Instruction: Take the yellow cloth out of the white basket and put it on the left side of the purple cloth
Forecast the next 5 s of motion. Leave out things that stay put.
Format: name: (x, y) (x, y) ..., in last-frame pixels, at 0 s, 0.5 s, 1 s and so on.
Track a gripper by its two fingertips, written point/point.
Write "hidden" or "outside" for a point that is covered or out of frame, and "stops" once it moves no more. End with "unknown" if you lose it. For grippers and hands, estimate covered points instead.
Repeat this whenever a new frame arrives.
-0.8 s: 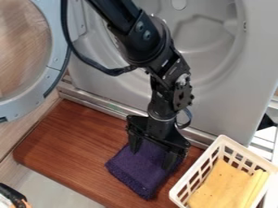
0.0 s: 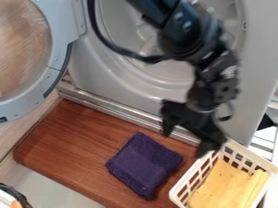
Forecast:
yellow cloth: (227, 191) (227, 191) (227, 191) (225, 191) (223, 191) (221, 191) (223, 173) (226, 151) (169, 143) (104, 139) (82, 136)
black robot gripper: (166, 135)/(199, 157) (191, 152)/(222, 175) (216, 168)/(245, 193) (216, 173)/(238, 191) (216, 177)/(230, 189) (216, 181)/(223, 187) (222, 160)/(228, 165) (230, 133)/(237, 138) (172, 124)/(178, 128) (106, 118)/(112, 122) (83, 116)/(89, 119)

